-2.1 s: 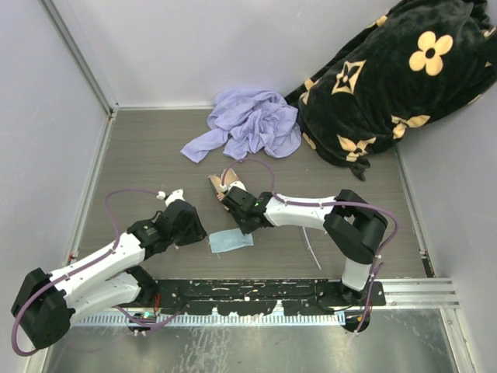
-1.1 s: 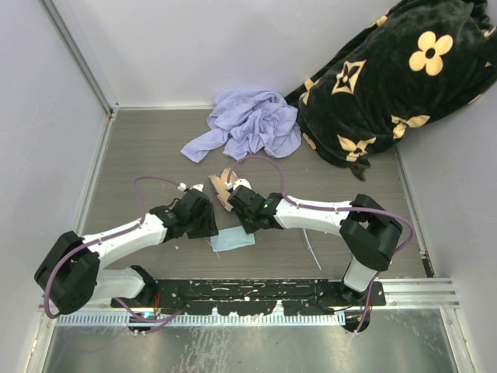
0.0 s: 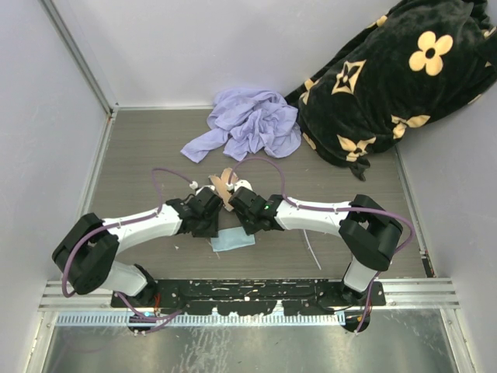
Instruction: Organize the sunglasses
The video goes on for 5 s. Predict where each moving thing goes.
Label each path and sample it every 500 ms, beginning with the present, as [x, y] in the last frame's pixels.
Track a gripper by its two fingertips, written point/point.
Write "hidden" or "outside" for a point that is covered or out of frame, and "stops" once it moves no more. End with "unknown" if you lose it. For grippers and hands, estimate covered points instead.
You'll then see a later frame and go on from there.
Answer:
light blue cleaning cloth: [232, 239] [233, 239] [233, 239] [233, 239] [233, 238] [233, 235] [232, 227] [235, 238] [238, 250] [240, 255] [240, 250]
robot's left gripper: [208, 235]/[216, 235] [206, 234]/[215, 234] [208, 233]/[216, 233] [212, 232]/[217, 232] [217, 231]/[217, 231] [218, 223]/[219, 223] [217, 222]/[217, 222] [222, 242]/[223, 242] [222, 255]/[223, 255] [220, 231]/[221, 231] [224, 227]/[224, 227]
robot's right gripper: [249, 227]/[249, 227] [249, 228]/[249, 228] [249, 228]/[249, 228] [249, 228]/[250, 227] [250, 228]/[250, 228] [249, 223]/[249, 223] [250, 217]/[250, 217] [252, 237]/[252, 237] [260, 259]/[260, 258] [258, 229]/[258, 229] [258, 226]/[258, 226]

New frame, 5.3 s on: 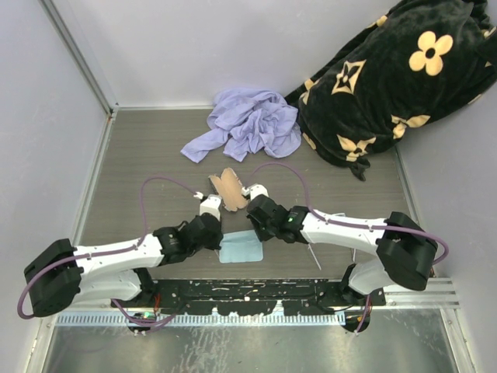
robot's left gripper: [221, 234]/[222, 235] [223, 239]/[223, 239] [221, 244]/[222, 244] [222, 247]/[223, 247] [222, 248]/[223, 248] [218, 248]/[225, 250] [209, 243]/[221, 244] [210, 241]/[222, 242] [207, 230]/[218, 229] [199, 180]/[210, 177] [206, 163]/[211, 161]
robot's right gripper: [258, 231]/[258, 231] [257, 239]/[258, 239] [257, 243]/[257, 243] [258, 247]/[259, 247] [258, 250]/[258, 250] [256, 254]/[263, 249] [261, 242]/[270, 237] [259, 233]/[269, 230] [259, 230]/[270, 227] [251, 215]/[262, 212] [251, 215]/[256, 213]

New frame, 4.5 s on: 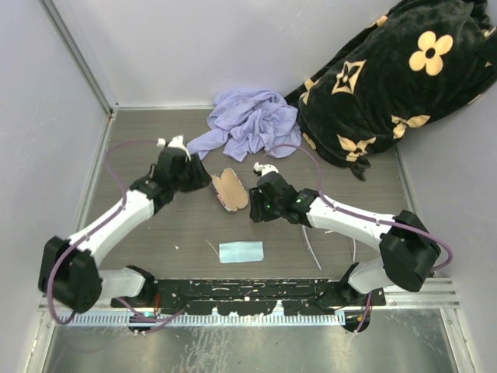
robot's left gripper: [199, 181]/[210, 178] [206, 163]/[211, 161] [208, 164]/[211, 163] [210, 180]/[213, 179] [207, 186]/[209, 186] [204, 184]/[209, 183] [199, 181]/[203, 181] [198, 188]/[201, 187] [196, 186]/[199, 186] [193, 188]/[197, 187] [167, 185]/[178, 181]
robot's right gripper: [251, 215]/[262, 213] [251, 215]/[256, 213] [248, 206]/[251, 205] [248, 199]/[251, 198] [248, 188]/[252, 188] [250, 185]/[254, 184] [258, 182]/[262, 181] [256, 180]/[259, 179] [253, 179]/[256, 178] [249, 175]/[252, 175] [276, 161]/[287, 160]

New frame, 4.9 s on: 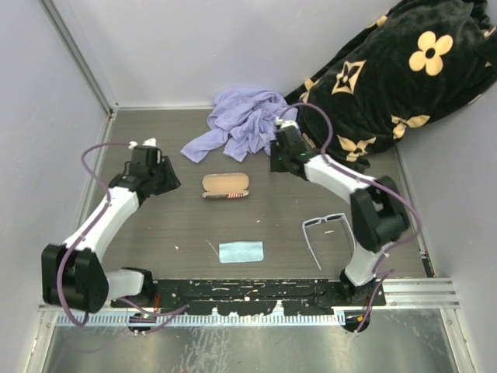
robot's left gripper: [171, 186]/[179, 183] [152, 186]/[174, 172] [168, 199]/[188, 188] [196, 240]/[212, 236] [210, 237]/[223, 234] [214, 235]/[221, 234] [217, 239]/[224, 238] [216, 239]/[225, 238] [216, 239]/[225, 238] [214, 240]/[226, 239] [218, 243]/[226, 242]
robot's right gripper: [272, 165]/[282, 165] [292, 159]/[311, 162] [277, 205]/[295, 205] [264, 242]/[278, 240] [260, 241]/[272, 240] [258, 242]/[268, 241] [257, 243]/[265, 242] [257, 241]/[265, 241] stops

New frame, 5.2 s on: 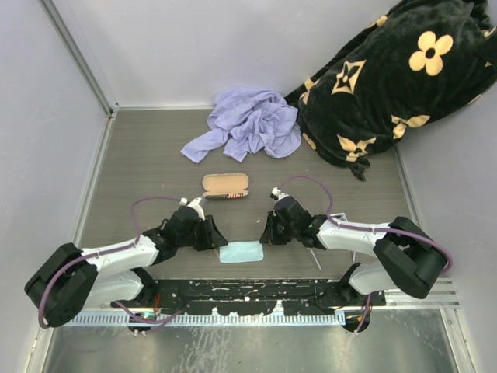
light blue cleaning cloth: [241, 252] [241, 252] [240, 252] [240, 252] [239, 252] [238, 247] [235, 232] [230, 212] [227, 193] [226, 186] [225, 184]
robot's left gripper: [220, 243]/[226, 242] [222, 243]/[223, 243] [221, 243]/[222, 243] [221, 244]/[221, 243] [221, 244]/[221, 244] [220, 241]/[220, 241] [220, 228]/[220, 228] [212, 207]/[213, 206] [209, 188]/[209, 188] [207, 184]/[208, 183] [207, 178]/[208, 177]
robot's right gripper: [261, 241]/[262, 241] [261, 241]/[262, 241] [256, 239]/[264, 239] [254, 240]/[261, 240] [257, 241]/[258, 241] [257, 238]/[258, 238] [251, 222]/[251, 222] [246, 198]/[247, 198] [239, 178]/[240, 178] stops

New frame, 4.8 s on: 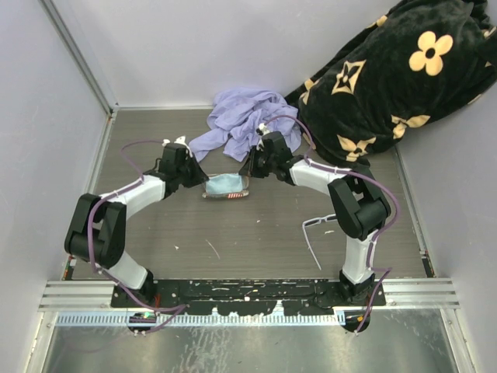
robot's left gripper: [207, 178]/[207, 178] [208, 178]/[208, 178] [207, 176]/[207, 176] [206, 175]/[208, 174] [204, 175]/[209, 174] [200, 175]/[208, 172] [197, 173]/[207, 169] [202, 161]/[213, 158] [206, 167]/[218, 164] [198, 174]/[208, 172] [198, 180]/[209, 179]
robot's right gripper: [240, 173]/[241, 173] [240, 175]/[241, 175] [241, 174]/[241, 174] [241, 174]/[242, 174] [240, 174]/[243, 174] [240, 174]/[246, 175] [241, 171]/[249, 172] [254, 168]/[263, 169] [269, 192]/[278, 191] [271, 194]/[279, 194] [272, 195]/[280, 195]

